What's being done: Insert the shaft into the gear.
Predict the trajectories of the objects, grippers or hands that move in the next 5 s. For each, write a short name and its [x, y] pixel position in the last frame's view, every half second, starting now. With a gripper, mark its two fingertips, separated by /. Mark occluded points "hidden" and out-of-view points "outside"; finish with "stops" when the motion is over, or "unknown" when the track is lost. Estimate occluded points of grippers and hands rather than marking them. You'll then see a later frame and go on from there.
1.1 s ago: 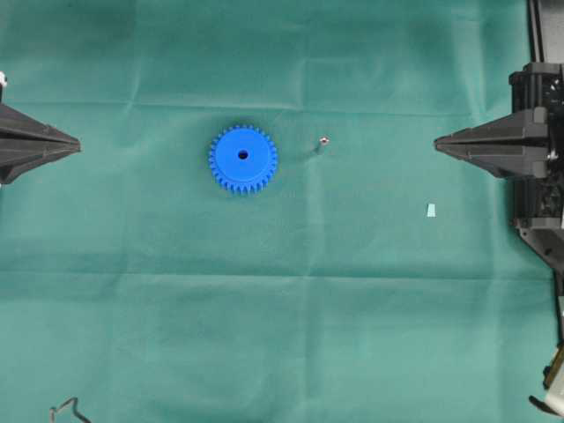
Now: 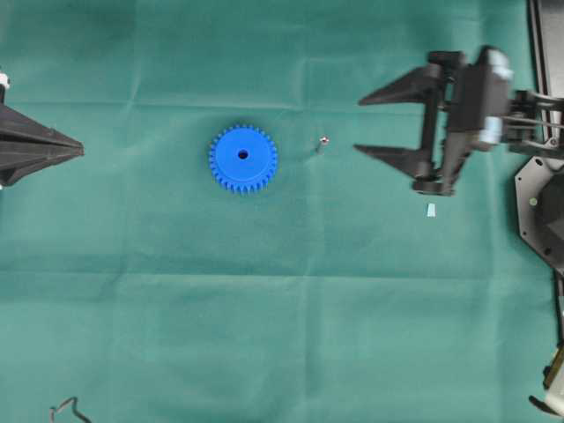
small metal shaft: [323, 145] [323, 145] [323, 145] [321, 143] [319, 138] [310, 132] [263, 139] [241, 144] [240, 147] [240, 150] [241, 154]
robot's right gripper: [361, 153]/[371, 98] [324, 165]/[335, 117] [319, 165]/[331, 121] [326, 149]/[328, 141] [321, 140]/[324, 132] [324, 135]/[326, 126] [264, 143]/[266, 134] [249, 146]/[250, 136] [245, 153]/[246, 144] stops

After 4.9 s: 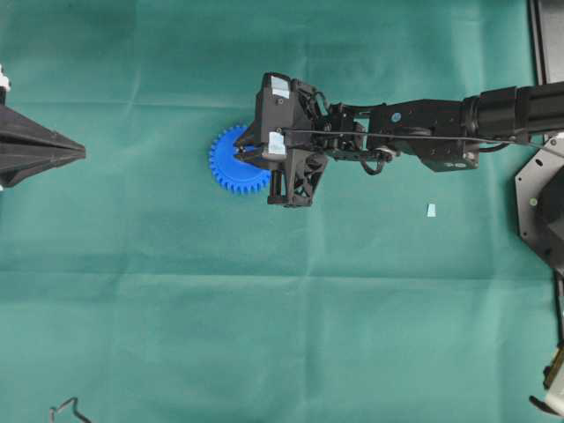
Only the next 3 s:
robot's right gripper: [243, 155]/[245, 146] [243, 157]/[245, 148] [243, 157]/[245, 148] [238, 176]/[249, 130] [238, 173]/[248, 124] [262, 156]/[273, 101] [326, 157]/[335, 100]

